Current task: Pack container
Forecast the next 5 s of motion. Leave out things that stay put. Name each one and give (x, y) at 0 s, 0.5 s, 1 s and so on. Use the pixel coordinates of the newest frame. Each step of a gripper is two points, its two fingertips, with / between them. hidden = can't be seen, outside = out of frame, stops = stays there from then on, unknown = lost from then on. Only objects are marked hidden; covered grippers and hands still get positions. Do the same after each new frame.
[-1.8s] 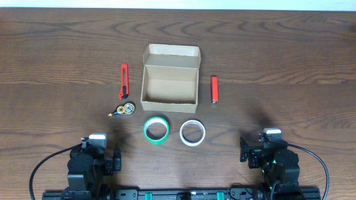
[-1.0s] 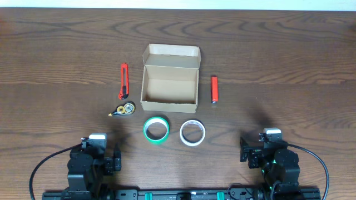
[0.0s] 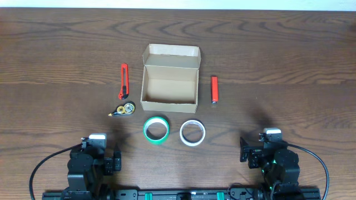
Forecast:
red stapler: (214, 89) (214, 89) (214, 89) (214, 89) (214, 89) (214, 89) (214, 89) (217, 89) (219, 91) (218, 82) (198, 78)
robot's right gripper: (242, 139)/(269, 137) (242, 139)/(269, 137) (242, 137)/(269, 135) (244, 121)/(272, 120) (220, 83)/(248, 82) (210, 82)/(236, 82) (207, 86)/(231, 88) (210, 90)/(224, 91) (216, 92)/(218, 92) (218, 85)/(221, 85) (191, 79)/(194, 78)

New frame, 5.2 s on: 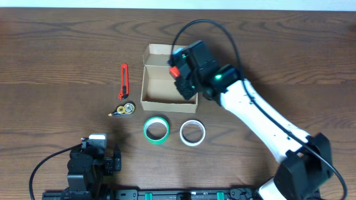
red stapler: (186, 79) (180, 82) (175, 84) (171, 86) stops
robot's right gripper: (179, 82)/(181, 80) (173, 86)/(175, 84) (173, 89)/(175, 87) (172, 88)/(173, 86) (167, 90)/(174, 80) (162, 85)/(173, 70) (189, 94)/(219, 84) (201, 132)/(226, 134) (193, 134)/(212, 140) (197, 137)/(209, 142) (204, 141)/(204, 141)

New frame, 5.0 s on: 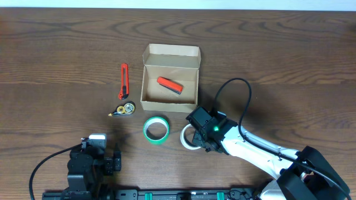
white tape roll: (193, 137) (189, 132) (185, 81) (182, 85) (178, 89) (175, 93) stops
robot's right gripper: (204, 141)/(204, 141) (201, 135)/(201, 135) (196, 73)/(196, 73) (184, 72)/(184, 72) (180, 81)/(180, 81) (177, 87)/(182, 79) (177, 86)/(184, 75) (168, 84)/(192, 64) (202, 115)/(232, 104) (221, 142)/(249, 132) (221, 142)/(249, 133)

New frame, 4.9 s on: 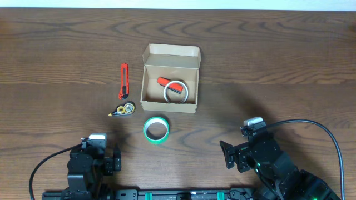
robot's left gripper: (87, 143)/(116, 145) (87, 143)/(116, 145) (92, 124)/(122, 130) (104, 88)/(132, 94) (99, 73)/(125, 70) (104, 86)/(128, 82) (111, 87)/(135, 86) (111, 89)/(132, 88) (118, 90)/(129, 89) (121, 88)/(126, 88) (121, 88)/(126, 87)

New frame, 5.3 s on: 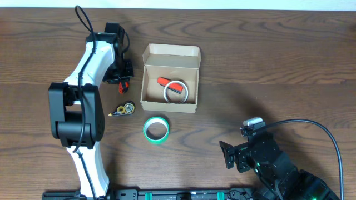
red utility knife: (123, 75) (123, 67) (136, 64) (160, 69) (166, 69) (172, 78) (172, 83) (172, 84) hidden hidden hidden
robot's left gripper: (120, 82)/(125, 81) (118, 73)/(123, 73) (133, 69)/(138, 68) (162, 76)/(167, 76) (167, 71)/(171, 69) (176, 84)/(179, 80) (174, 90)/(176, 85) (173, 93)/(176, 83) (162, 90)/(166, 80) (115, 108)/(116, 84) (120, 120)/(119, 96)

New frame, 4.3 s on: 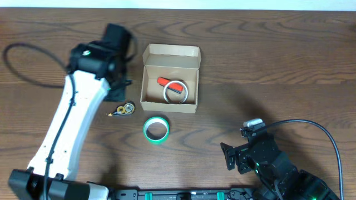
robot's left gripper: (115, 94)/(117, 81) (117, 122)/(117, 97) (127, 122)/(126, 100) (130, 120)/(130, 102) (131, 116)/(130, 106) (130, 116)/(130, 106) (126, 109)/(126, 99) (123, 102)/(122, 91) (126, 83)/(127, 71) (150, 79)/(153, 68) (160, 90)/(167, 83)

